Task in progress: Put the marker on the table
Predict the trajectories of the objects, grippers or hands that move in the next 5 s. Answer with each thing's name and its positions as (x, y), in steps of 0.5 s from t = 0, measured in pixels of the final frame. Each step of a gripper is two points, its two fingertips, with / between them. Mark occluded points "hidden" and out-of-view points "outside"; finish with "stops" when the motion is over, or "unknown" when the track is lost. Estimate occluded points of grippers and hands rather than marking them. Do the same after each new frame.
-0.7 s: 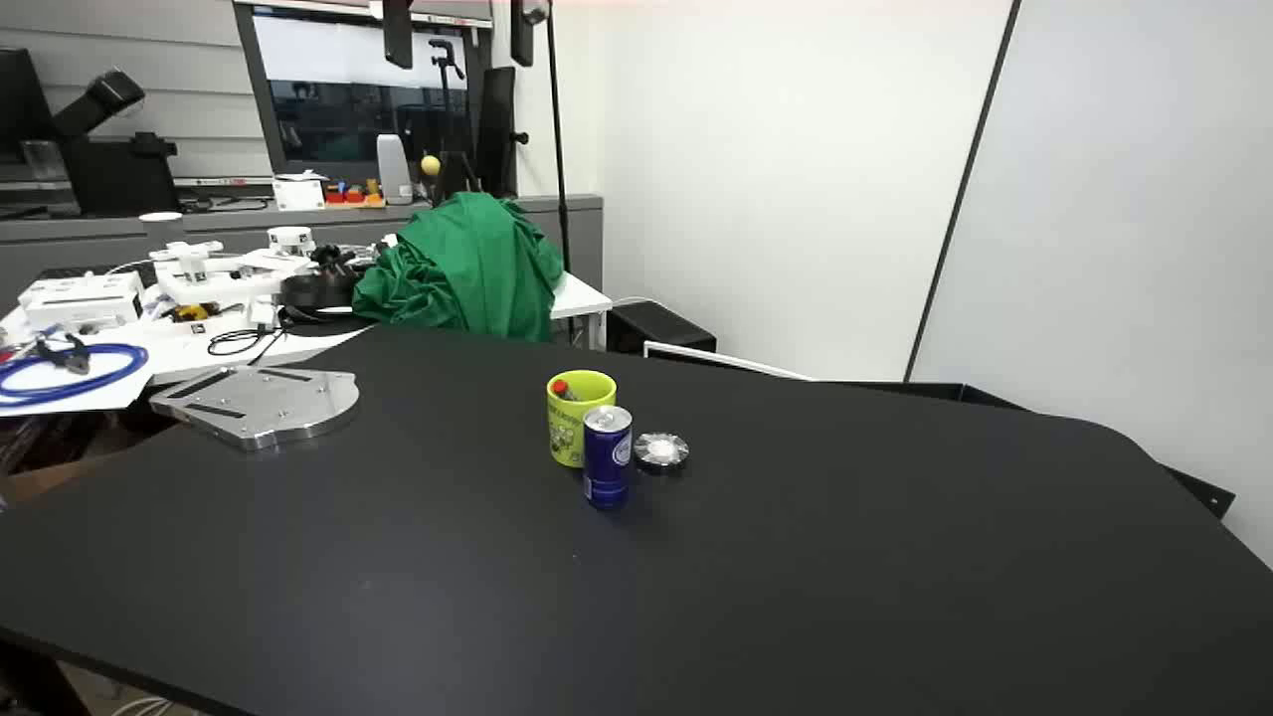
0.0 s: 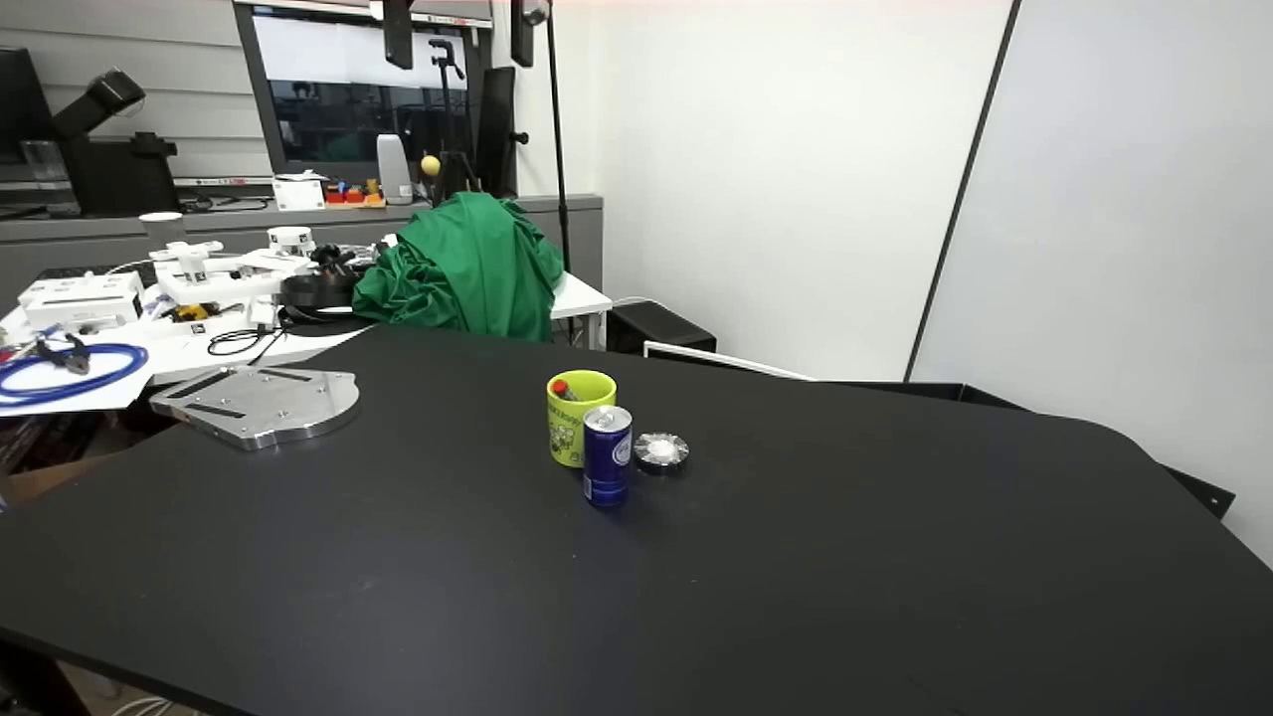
black robot gripper: (400, 68)/(523, 66) (432, 145)/(540, 144) (464, 222)/(556, 221) (503, 287)/(583, 290) (526, 338)/(600, 344) (519, 360)/(590, 369) (509, 370)/(578, 381) (502, 378)/(568, 392) (509, 381)/(560, 391) (517, 384)/(552, 390) (526, 387)/(555, 393)

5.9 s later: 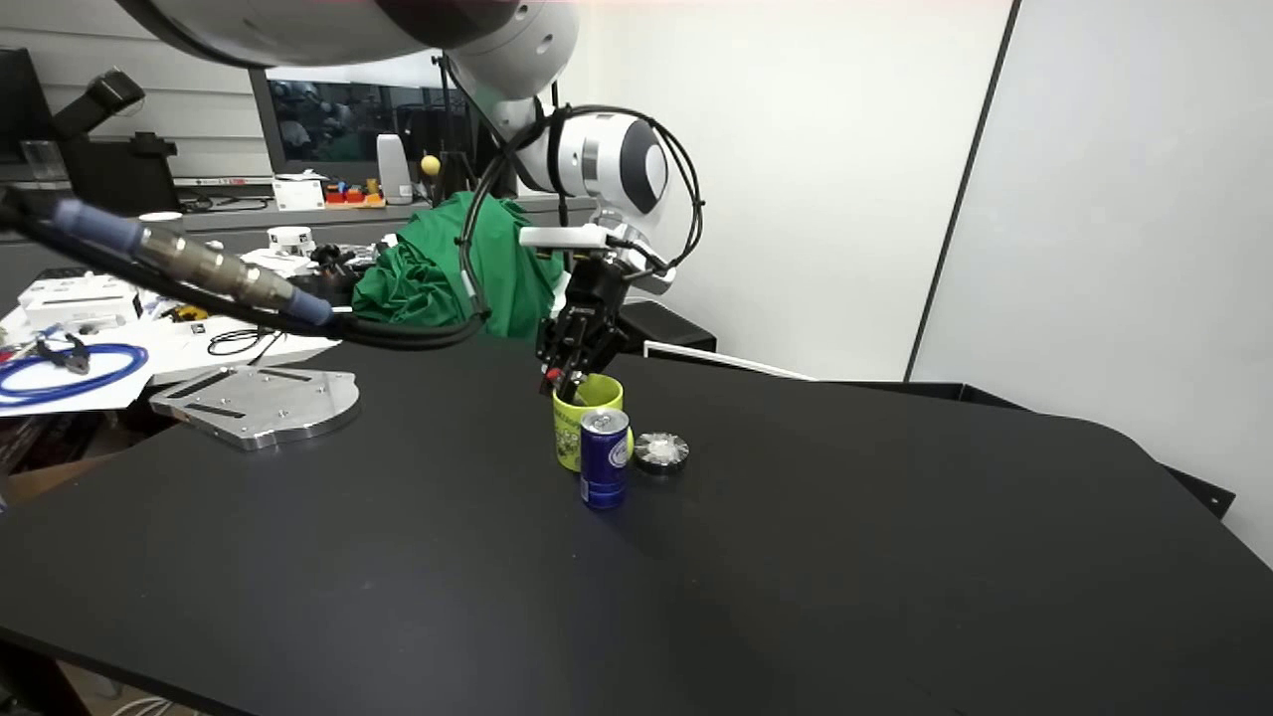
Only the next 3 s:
marker with red cap: (579, 404) (571, 385) (549, 310) (523, 296) (498, 282) (475, 321) (459, 376)
black robot gripper: (543, 392)/(563, 398) (540, 371)/(556, 377) (521, 292)/(537, 298) (498, 284)/(513, 290) (475, 276)/(489, 282) (451, 324)/(466, 330) (434, 388)/(449, 394)

